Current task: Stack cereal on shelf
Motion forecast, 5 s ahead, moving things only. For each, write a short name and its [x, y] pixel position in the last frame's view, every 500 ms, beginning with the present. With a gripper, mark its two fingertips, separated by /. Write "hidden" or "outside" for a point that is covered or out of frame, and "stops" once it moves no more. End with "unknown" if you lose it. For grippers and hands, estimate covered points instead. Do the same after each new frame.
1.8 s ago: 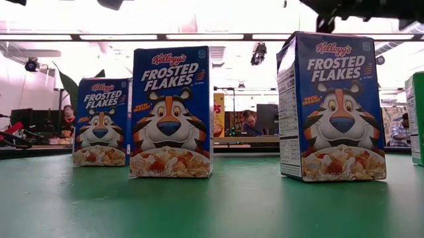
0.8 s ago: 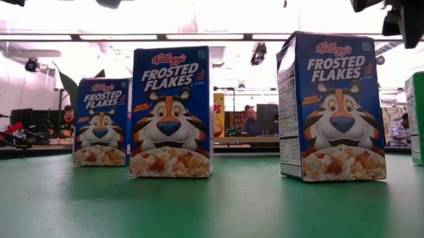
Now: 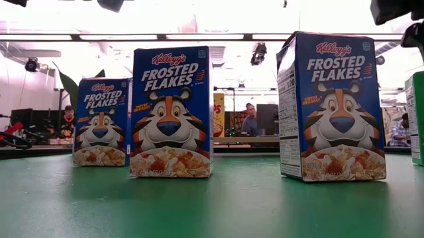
green Apple Jacks cereal box: [417, 119] [417, 119] [417, 119] hidden [276, 74] [265, 90] [256, 111] [250, 115] stops
robot's right gripper: outside outside outside [363, 62]/[359, 67] [279, 58]/[279, 62] [260, 80]/[260, 81] [253, 101]/[252, 101] [249, 102]/[248, 101] [246, 88]/[247, 89] [246, 91]/[246, 91] [245, 94]/[245, 94]

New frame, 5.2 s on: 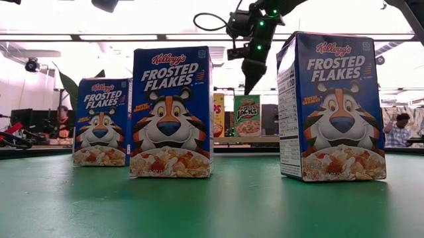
robot's right gripper: [245, 94]/[245, 94] [238, 86]/[238, 86] [237, 95]/[237, 95] [247, 100]/[247, 100] [251, 104]/[251, 104] [247, 114]/[247, 114] [245, 120]/[245, 119] [248, 119]/[248, 119] [250, 119]/[250, 119] [252, 117]/[252, 117] [247, 97]/[247, 97]

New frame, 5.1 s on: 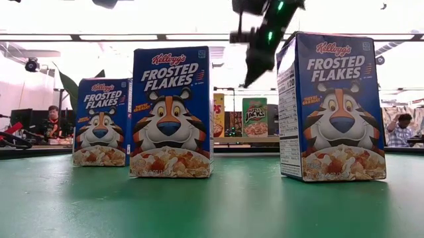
blue Frosted Flakes cereal box: [172, 112] [172, 112] [172, 112] [172, 112] [172, 112] [172, 112] [172, 112] [173, 112] [173, 112] [181, 76] [219, 41]
robot's right gripper: [243, 86]/[243, 86] [223, 7]/[223, 7] [200, 10]/[200, 13] outside/[193, 22] [171, 9]/[178, 40] [178, 24]/[184, 48] [182, 53]/[188, 72] [186, 64]/[190, 77] [186, 66]/[189, 75] [194, 36]/[195, 48] [229, 1]/[226, 14]

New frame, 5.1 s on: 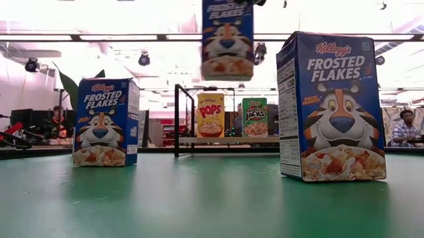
blue Frosted Flakes cereal box: [228, 34] [268, 68] hidden hidden hidden hidden hidden hidden hidden hidden hidden
robot's right gripper: [238, 4]/[235, 15] [272, 49]/[272, 52] [295, 90]/[298, 92] [292, 93]/[296, 95] [283, 74]/[288, 78] [280, 62]/[282, 65] [305, 96]/[305, 95] [304, 101]/[304, 101] [302, 105]/[302, 105] [301, 123]/[301, 123] [295, 127]/[295, 127]

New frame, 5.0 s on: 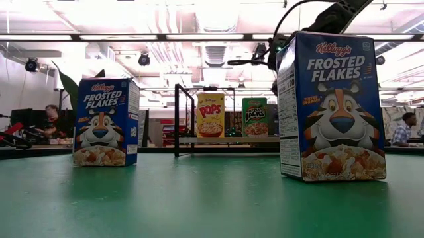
robot's left gripper: outside outside outside outside outside outside outside outside outside [120, 42]/[118, 39] [112, 70]/[100, 61]
robot's right gripper: [295, 127]/[295, 127] [285, 121]/[285, 121] [291, 122]/[291, 122] [300, 124]/[300, 124] [300, 124]/[300, 124] [288, 124]/[288, 124] [288, 124]/[288, 124] [277, 94]/[277, 93] [262, 42]/[262, 42] [269, 38]/[269, 38] [269, 39]/[269, 39]

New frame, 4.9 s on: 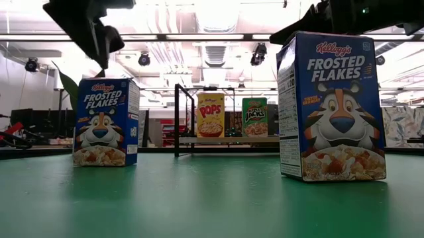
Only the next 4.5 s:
blue Frosted Flakes cereal box: [106, 122] [106, 122] [106, 122] [129, 90] [152, 58] [194, 22] [236, 38] [264, 64] [277, 85] [279, 98]
robot's left gripper: [103, 68]/[94, 60] [114, 85]/[96, 77] [109, 99]/[94, 95] [108, 97]/[99, 94] [144, 41]/[135, 34] [178, 0]/outside [224, 23]/[224, 19] [250, 54]/[253, 53] [261, 74]/[266, 74] [264, 87]/[269, 88]
robot's right gripper: [269, 38]/[269, 39] [270, 42]/[270, 42] [270, 42]/[270, 42] [270, 41]/[270, 42] [282, 7]/[282, 7] outside outside outside outside outside

